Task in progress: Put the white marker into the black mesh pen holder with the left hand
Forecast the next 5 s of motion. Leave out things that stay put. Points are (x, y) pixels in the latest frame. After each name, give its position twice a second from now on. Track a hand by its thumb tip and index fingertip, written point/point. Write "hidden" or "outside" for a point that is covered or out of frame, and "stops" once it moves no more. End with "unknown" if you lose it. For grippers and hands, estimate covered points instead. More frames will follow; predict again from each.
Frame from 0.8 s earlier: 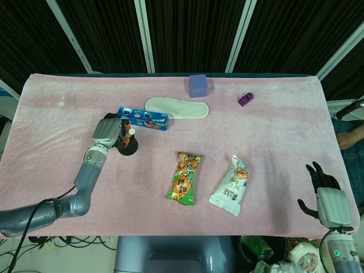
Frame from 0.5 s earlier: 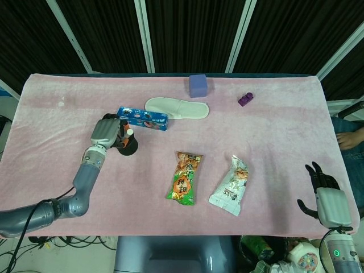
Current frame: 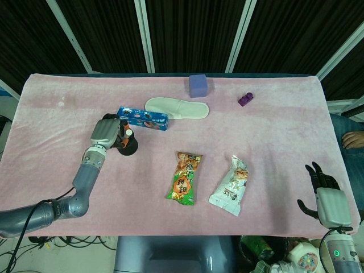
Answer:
white marker: (127, 137) (126, 138) (125, 135) (126, 130) (140, 138) (146, 139) (137, 139) (148, 137) (143, 132) (129, 131) (134, 136)
left robot hand: (126, 140)/(127, 130) (126, 141)/(127, 132) (124, 139)/(126, 130) (124, 133)/(127, 125) (138, 140)/(143, 132) (144, 144)/(146, 134) (136, 144)/(138, 134) (147, 142)/(149, 133) (143, 138)/(144, 127) (129, 137)/(129, 126) (134, 142)/(136, 132)

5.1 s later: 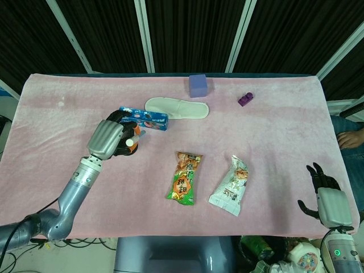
white marker: (136, 138) (147, 131) (147, 140) (139, 147) (129, 133) (114, 135) (118, 135) (121, 139) (121, 140) (124, 142) (129, 139)
left robot hand: (136, 143)/(139, 134) (144, 134)/(149, 127) (147, 146)/(148, 135) (138, 152)/(140, 142) (125, 136)/(130, 129) (114, 140)/(115, 131) (118, 140)/(119, 131) (121, 143)/(122, 134) (120, 144)/(122, 135) (123, 146)/(125, 137) (123, 144)/(127, 133)

